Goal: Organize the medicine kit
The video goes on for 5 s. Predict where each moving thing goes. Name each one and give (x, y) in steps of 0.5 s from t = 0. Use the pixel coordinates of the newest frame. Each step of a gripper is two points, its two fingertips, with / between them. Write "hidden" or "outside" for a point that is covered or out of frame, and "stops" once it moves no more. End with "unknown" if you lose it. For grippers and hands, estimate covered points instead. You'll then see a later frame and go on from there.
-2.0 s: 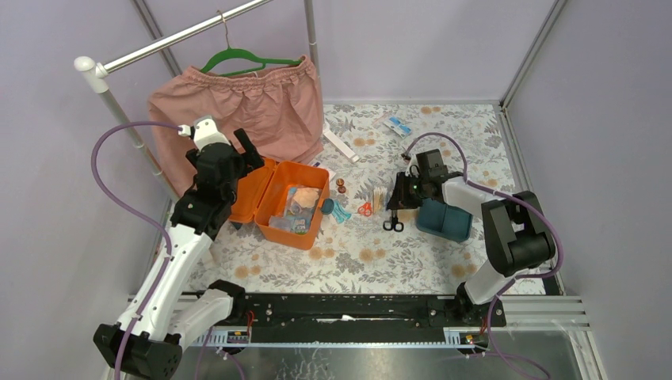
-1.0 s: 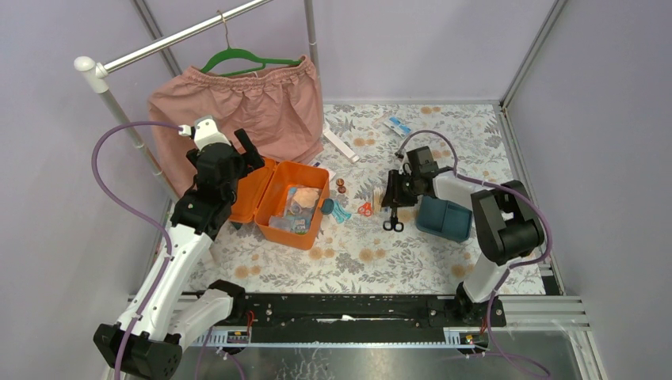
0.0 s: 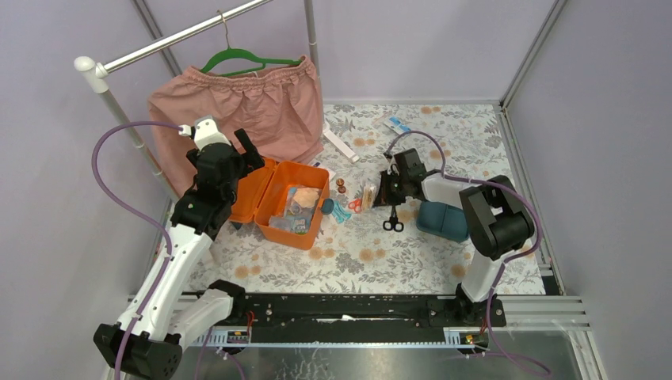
bag of cotton swabs: (369, 196) (362, 184) (340, 170) (301, 188) (302, 211) (302, 218) stops
robot's right gripper: (375, 204)/(375, 204) (369, 184)/(369, 184) (347, 170)/(347, 170) (301, 191)/(301, 191) (296, 195)/(299, 193) (345, 152)/(353, 150) (391, 126)/(405, 123) (394, 122)/(406, 116) (391, 135)/(402, 127) (395, 132)/(398, 130) (397, 134)/(397, 134)

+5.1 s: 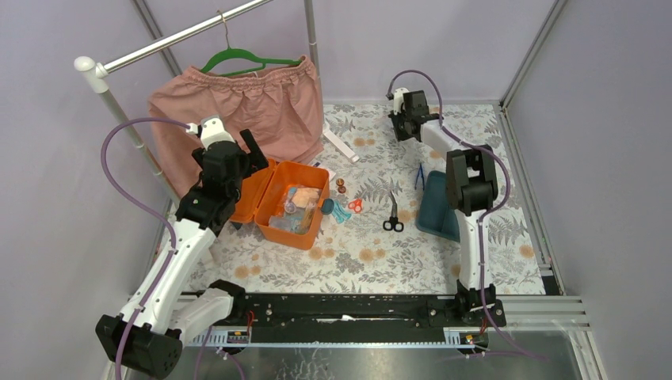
blue and white packet: hidden hidden hidden (326, 158) (313, 190) (302, 217) stops
robot's right gripper: (397, 133)/(397, 133) (384, 136)/(384, 136) (371, 147)/(371, 147) (331, 172)/(331, 172) (298, 197)/(301, 198) (298, 193)/(305, 193) (349, 156)/(366, 154) (388, 163)/(408, 165) (390, 181)/(409, 182) (389, 198)/(405, 198) (389, 209)/(401, 209)

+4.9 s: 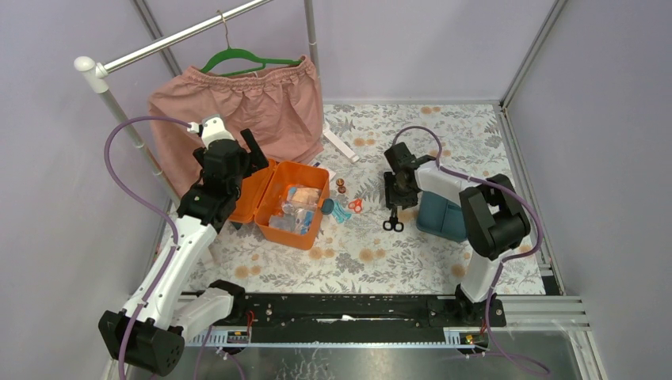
robot's right gripper: (389, 208)/(402, 208) (391, 209)/(395, 209) (391, 197)/(393, 197) (378, 203)/(393, 203) (376, 211)/(391, 211) (377, 209)/(388, 209) (385, 210)/(390, 210) (394, 195)/(400, 196) (372, 208)/(387, 209) (373, 215)/(390, 217) (373, 216)/(388, 216)

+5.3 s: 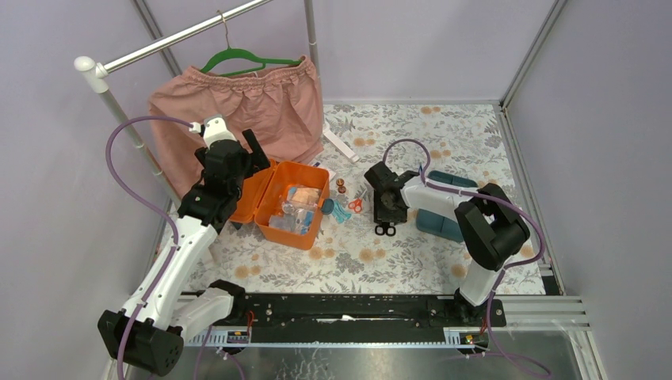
black-handled scissors: (385, 217) (389, 216) (408, 205) (434, 203) (433, 207) stops
robot's right gripper: (380, 223)/(395, 223) (384, 223)/(392, 224) (400, 201)/(408, 202) (433, 205)/(441, 207) (430, 210)/(439, 213) (428, 203)/(441, 207) (417, 163)/(430, 165) (416, 159)/(427, 160) (418, 164)/(427, 165) (421, 165)/(422, 165) (418, 162)/(418, 162)

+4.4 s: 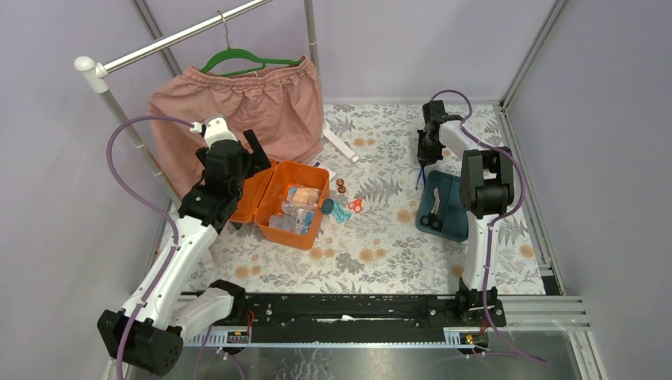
blue tweezers: (421, 176) (416, 178) (438, 185) (437, 195) (435, 195) (433, 196) hidden hidden hidden hidden (433, 196)
small orange scissors: (356, 204) (356, 204) (356, 204) (356, 204) (356, 204) (356, 204) (356, 204) (356, 204) (356, 204) (362, 205) (371, 208)
robot's right gripper: (421, 165)/(423, 165) (416, 164)/(416, 164) (440, 171)/(440, 171) (440, 184)/(440, 184) (434, 184)/(439, 185) (430, 166)/(436, 167) (352, 196)/(363, 197) (349, 194)/(362, 195) (352, 196)/(367, 196) (362, 205)/(375, 205) (364, 207)/(376, 205)

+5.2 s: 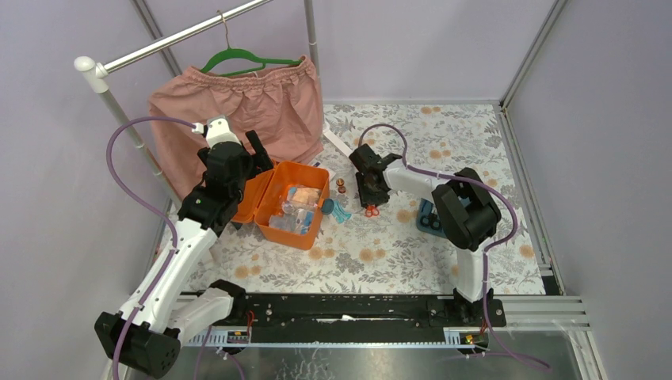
small orange scissors: (372, 208) (373, 207) (381, 204) (382, 206) (382, 206) (382, 206) (382, 205) (393, 196) (434, 208) (437, 213) (435, 215)
robot's right gripper: (366, 206)/(375, 205) (368, 204)/(372, 203) (378, 199)/(382, 199) (403, 191)/(410, 192) (378, 200)/(390, 200) (374, 199)/(385, 199) (379, 198)/(381, 197) (388, 187)/(390, 187) (436, 199)/(438, 199) (434, 202)/(441, 204) (392, 184)/(400, 185)

